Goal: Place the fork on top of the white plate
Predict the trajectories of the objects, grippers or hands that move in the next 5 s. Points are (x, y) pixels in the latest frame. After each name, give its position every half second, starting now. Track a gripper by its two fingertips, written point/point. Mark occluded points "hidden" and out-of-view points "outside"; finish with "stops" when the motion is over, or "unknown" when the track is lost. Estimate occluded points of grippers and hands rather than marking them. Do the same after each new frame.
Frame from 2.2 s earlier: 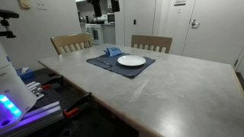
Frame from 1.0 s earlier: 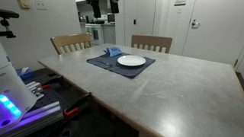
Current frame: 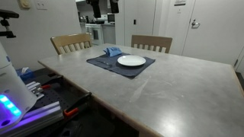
gripper: (118, 13)/(101, 17) (118, 13)/(101, 17) (119, 11)/(101, 16) (120, 11)/(100, 16) (125, 7)/(104, 13) (129, 9)/(109, 16) (126, 15)/(109, 22) (118, 22)/(103, 28) (115, 25)/(101, 31) (113, 24)/(100, 30) (106, 30)/(97, 35)

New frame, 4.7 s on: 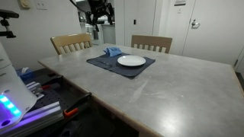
gripper: (111, 24)/(99, 31) (103, 34)/(95, 39) (105, 47)/(99, 51) (106, 53)/(100, 56) (106, 55)/(98, 59) (106, 58)/(98, 62) (107, 61)/(99, 65) (107, 61)/(101, 64) (107, 60)/(99, 64) (109, 60)/(101, 63) (108, 61)/(103, 64)

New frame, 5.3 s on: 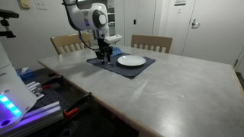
metal fork: (106, 62) (106, 63) (107, 62) (108, 59) (111, 55) (116, 53) (120, 53) (125, 54) (126, 55) (127, 56) (129, 57)
gripper: (109, 61)/(103, 64) (107, 62)/(106, 63) (107, 62)/(106, 62) (108, 59)/(107, 60) (112, 55)/(111, 55) (116, 53)/(115, 53) (119, 54)/(119, 54) (124, 54)/(123, 54) (124, 55)/(124, 55) (125, 56)/(125, 56) (125, 58)/(125, 59)

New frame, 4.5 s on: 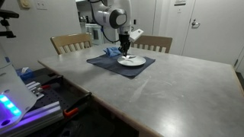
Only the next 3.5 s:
metal fork: (127, 56) (128, 57) (130, 59) stops
gripper: (125, 56)/(125, 56) (125, 58)/(125, 58) (128, 59)/(127, 59) (128, 59)/(128, 60) (128, 59)/(128, 60) (129, 58)/(127, 61) (130, 56)/(125, 61) (132, 46)/(127, 50)

